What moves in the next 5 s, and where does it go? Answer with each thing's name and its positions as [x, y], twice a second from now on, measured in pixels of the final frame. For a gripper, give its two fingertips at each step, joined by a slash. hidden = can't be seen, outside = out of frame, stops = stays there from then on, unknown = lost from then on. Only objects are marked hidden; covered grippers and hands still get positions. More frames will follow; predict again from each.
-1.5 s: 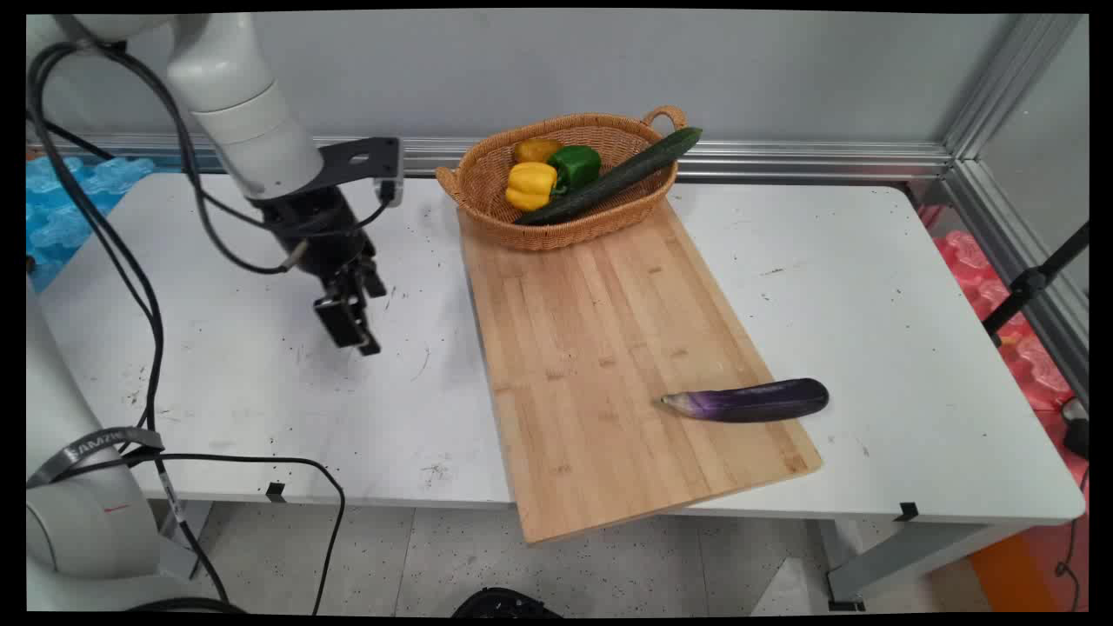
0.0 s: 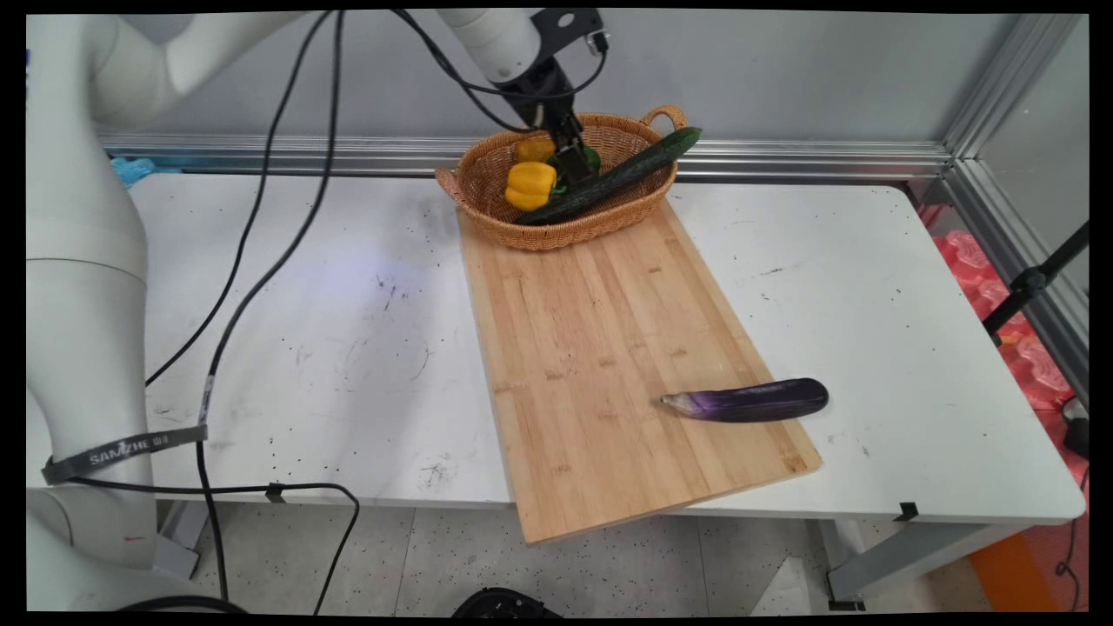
long green cucumber: [614, 179] [614, 179] [614, 179] [614, 179] [613, 178] [611, 177] [607, 170] [615, 158] [636, 151] [668, 158] [691, 180]
black robot gripper: [579, 195]/[588, 167] [610, 182]/[607, 155] [631, 181]/[616, 153] [636, 181]/[616, 153] [640, 182]/[619, 156] [642, 185]/[623, 161] [645, 188]/[630, 167] [657, 174]/[641, 153] [682, 168]/[666, 144] [718, 178]/[701, 153] [745, 203]/[728, 176]

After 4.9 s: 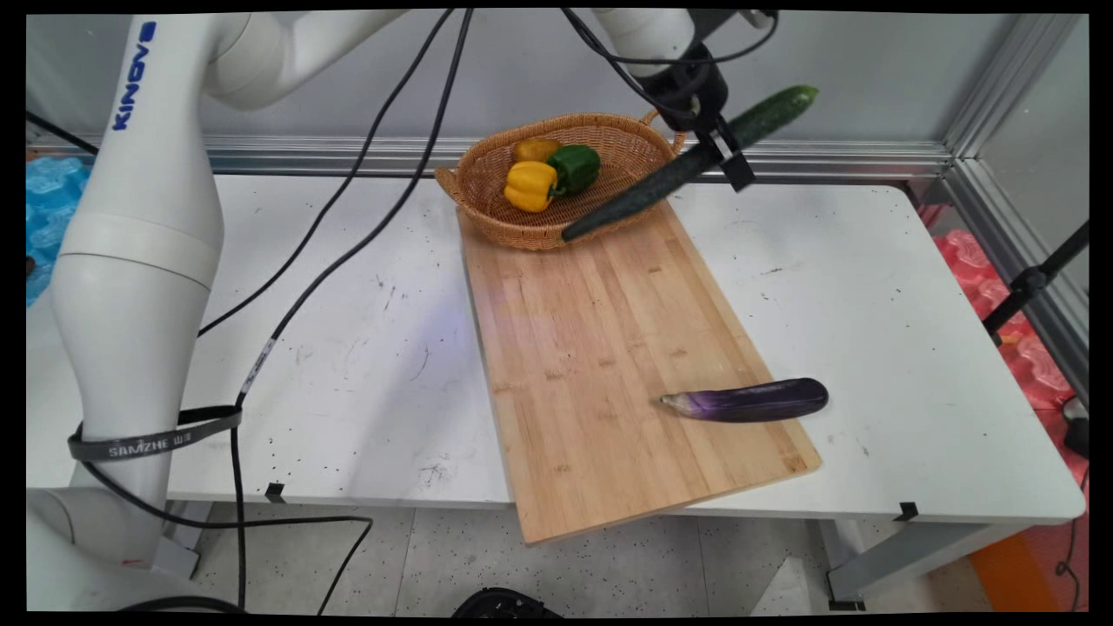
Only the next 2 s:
long green cucumber: [692, 163] [688, 224] [677, 267] [669, 302] [662, 326]
black robot gripper: [744, 186]/[727, 160] [747, 247]/[730, 219] [735, 292]/[719, 262] [727, 328]/[711, 299] [721, 352]/[704, 321]

